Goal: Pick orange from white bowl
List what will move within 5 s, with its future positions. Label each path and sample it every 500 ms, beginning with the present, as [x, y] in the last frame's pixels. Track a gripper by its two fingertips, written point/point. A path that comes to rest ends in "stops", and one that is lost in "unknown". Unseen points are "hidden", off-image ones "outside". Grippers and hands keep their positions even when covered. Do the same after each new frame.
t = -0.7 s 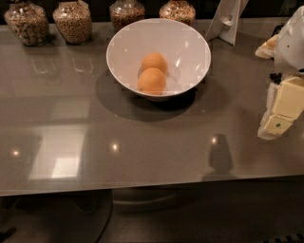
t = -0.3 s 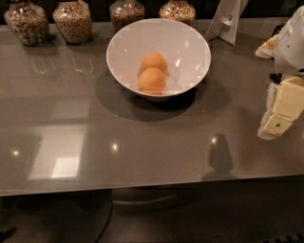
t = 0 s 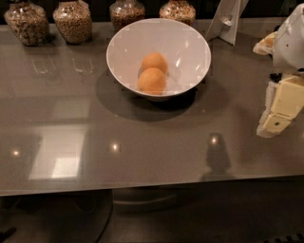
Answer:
robot gripper: [254, 50]/[260, 134] [232, 29]/[247, 115] [206, 19]/[233, 102] [179, 14]/[219, 93] [152, 9]/[205, 83] [141, 18]/[201, 80] [137, 32]/[190, 78] [136, 49]/[176, 76] [135, 59]/[171, 78] [134, 65]/[171, 81] [133, 69]/[171, 84]

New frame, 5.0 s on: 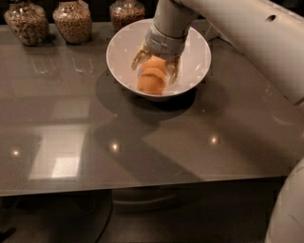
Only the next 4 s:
orange: [152, 82] [152, 82] [152, 82] [152, 82] [152, 82] [152, 82] [153, 81] [155, 78] [158, 72]
robot gripper: [133, 69]/[171, 84] [133, 72]/[170, 85] [133, 75]/[170, 87] [133, 77]/[169, 89] [135, 79]/[169, 89] [137, 79]/[168, 89] [138, 78]/[169, 88] [140, 75]/[171, 85] [143, 66]/[174, 79]

